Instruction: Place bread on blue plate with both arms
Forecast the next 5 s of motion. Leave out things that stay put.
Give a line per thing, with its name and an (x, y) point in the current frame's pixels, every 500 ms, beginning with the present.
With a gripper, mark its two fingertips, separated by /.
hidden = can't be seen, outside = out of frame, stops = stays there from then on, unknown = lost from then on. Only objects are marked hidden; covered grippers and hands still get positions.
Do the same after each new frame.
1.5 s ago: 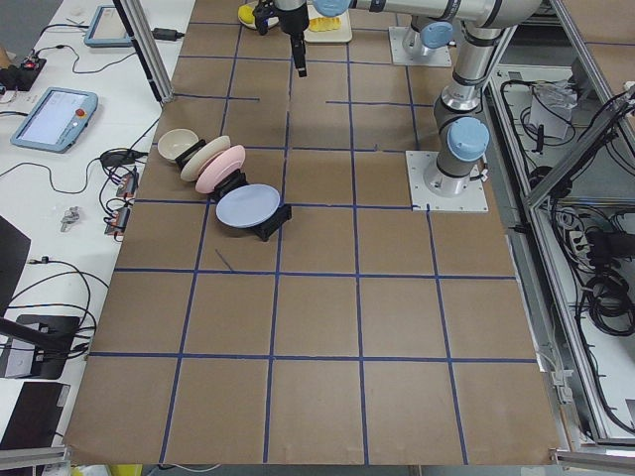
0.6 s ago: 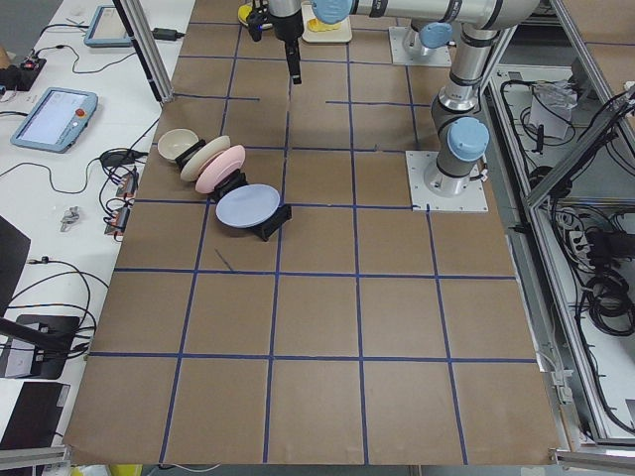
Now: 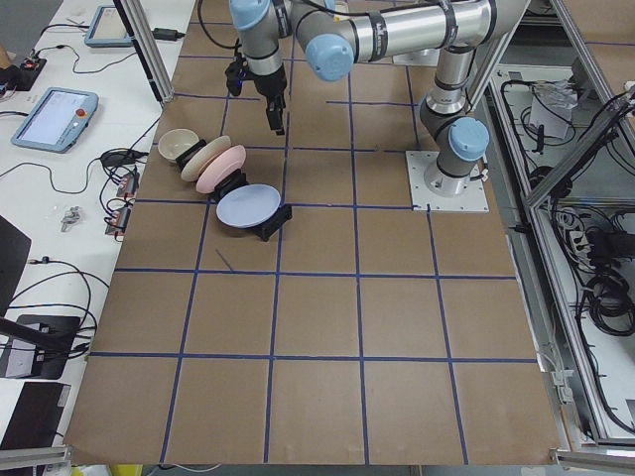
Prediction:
blue plate: (248, 205) (248, 205) (248, 205) (249, 204) (250, 201) (252, 197) (269, 164) (294, 117) (295, 96) (289, 85) (287, 91)
yellow ridged bread: hidden hidden hidden (323, 20) (322, 13) (321, 5) hidden hidden hidden (297, 1) hidden
left gripper: (280, 135)/(275, 129) (263, 179)/(262, 173) (247, 223)/(250, 217) (237, 241)/(242, 236) (234, 234)/(238, 229) (231, 226)/(235, 223) (250, 188)/(254, 186) (278, 137)/(282, 136) (280, 113)/(284, 112) (274, 99)/(278, 98) (270, 101)/(274, 101)
right gripper: outside outside outside (325, 24)/(324, 17) (324, 17)/(323, 10) (324, 10)/(323, 4) outside outside outside (299, 5)/(298, 1) (290, 24)/(288, 19)

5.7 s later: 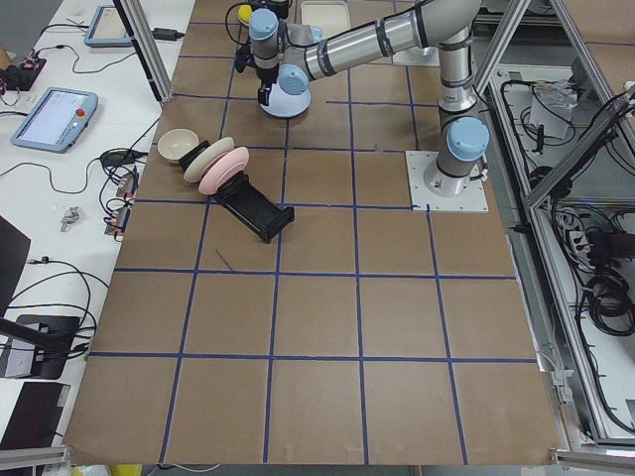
left gripper: (263, 104)/(267, 104) (278, 91)/(279, 88) (289, 83)/(289, 79) (294, 87)/(292, 82) (295, 87)/(294, 81) (295, 84)/(294, 79) stops
right gripper: (276, 52)/(275, 46) (275, 79)/(274, 73) (277, 97)/(275, 91) (285, 96)/(283, 90) (286, 93)/(284, 86) (284, 89)/(281, 81) (283, 80)/(280, 72) (289, 46)/(287, 39) stops

